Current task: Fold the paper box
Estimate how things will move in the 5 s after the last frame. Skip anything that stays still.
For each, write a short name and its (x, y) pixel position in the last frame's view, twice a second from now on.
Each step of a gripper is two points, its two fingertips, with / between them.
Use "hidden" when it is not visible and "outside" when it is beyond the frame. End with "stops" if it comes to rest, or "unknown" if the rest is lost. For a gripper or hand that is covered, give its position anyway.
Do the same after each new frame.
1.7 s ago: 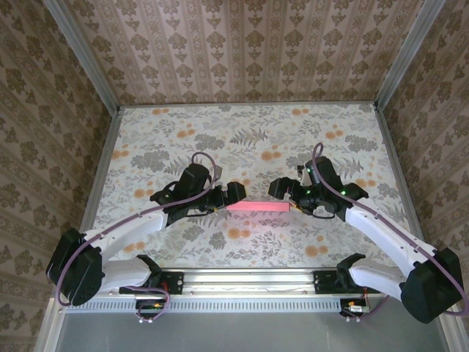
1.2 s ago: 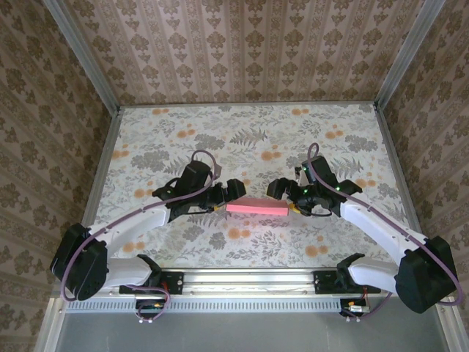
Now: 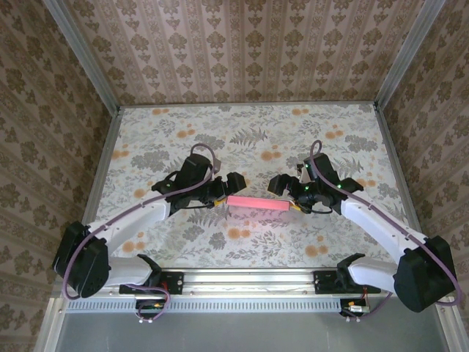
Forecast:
pink paper box: (257, 203) (257, 202) (256, 201) (257, 201) (256, 201) (256, 197) (256, 194) (256, 194) stops
robot's left gripper: (227, 197)/(245, 186) (226, 197)/(244, 186) (227, 196)/(244, 184) (227, 196)/(245, 185) (227, 195)/(245, 184) (227, 191)/(244, 179) (226, 189)/(244, 177) (226, 187)/(244, 175) (226, 186)/(244, 174) (223, 185)/(241, 174) (206, 175)/(226, 175)
robot's right gripper: (269, 190)/(288, 203) (268, 188)/(287, 201) (269, 186)/(287, 199) (269, 186)/(287, 199) (268, 186)/(287, 199) (269, 183)/(287, 196) (268, 180)/(286, 194) (269, 179)/(286, 193) (270, 174)/(288, 188) (273, 177)/(291, 190) (287, 182)/(300, 184)

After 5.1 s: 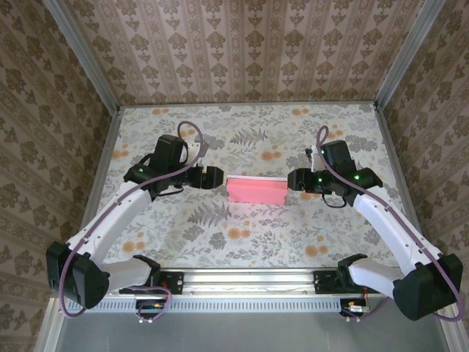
robot's left gripper: (206, 174)/(223, 177) (219, 175)/(227, 179) (222, 178)/(228, 181) (225, 179)/(229, 180) (225, 178)/(228, 180) (219, 175)/(225, 177) (223, 176)/(226, 177) (227, 177)/(227, 178) (228, 180)/(229, 180) stops
robot's right gripper: (289, 181)/(301, 182) (289, 182)/(299, 181) (288, 183)/(295, 182) (288, 184)/(292, 184) stops

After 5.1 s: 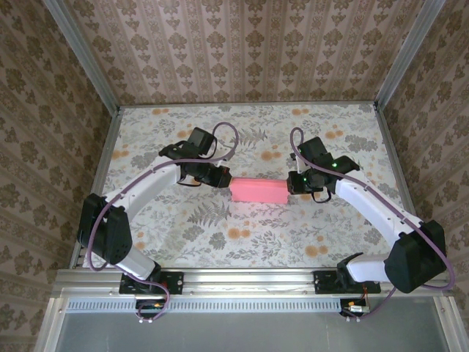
pink paper box: (259, 191) (260, 190) (260, 190) (261, 190) (261, 190) (261, 190) (261, 190) (261, 191) (261, 190) (261, 191) (260, 203)
robot's left gripper: (229, 183)/(230, 183) (229, 184)/(229, 184) (230, 184)/(230, 184) (230, 184)/(231, 184) (224, 178)/(229, 179) (238, 177)/(241, 177) (240, 180)/(241, 181) (240, 183)/(241, 183) (240, 183)/(241, 183) (240, 183)/(241, 184) (237, 189)/(244, 191)
robot's right gripper: (290, 187)/(292, 187) (292, 185)/(300, 185) (290, 175)/(295, 176) (292, 180)/(294, 180) (292, 181)/(294, 181) (291, 181)/(294, 182) (291, 182)/(293, 182) (286, 177)/(288, 178) (288, 183)/(290, 183) (289, 183)/(290, 183) (285, 192)/(290, 192)

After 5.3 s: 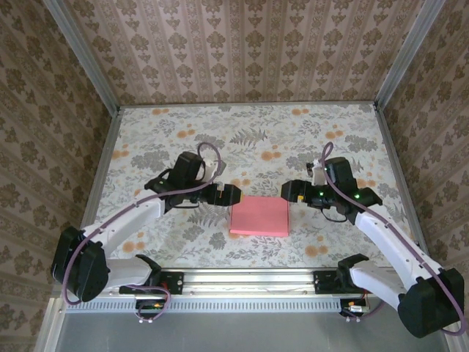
pink paper box: (259, 216) (258, 212) (257, 208) (251, 197) (248, 186) stops
robot's left gripper: (224, 195)/(241, 197) (225, 214)/(246, 214) (231, 210)/(252, 210) (225, 194)/(245, 189) (218, 179)/(237, 177) (181, 175)/(203, 178) (140, 176)/(167, 174) (141, 177)/(166, 177) (141, 165)/(166, 166) stops
robot's right gripper: (281, 192)/(298, 196) (275, 215)/(296, 220) (268, 215)/(290, 219) (257, 193)/(280, 198) (255, 176)/(278, 180) (286, 175)/(311, 177) (310, 174)/(338, 176) (325, 175)/(352, 178) (322, 164)/(349, 166) (329, 161)/(356, 164) (316, 165)/(342, 166)

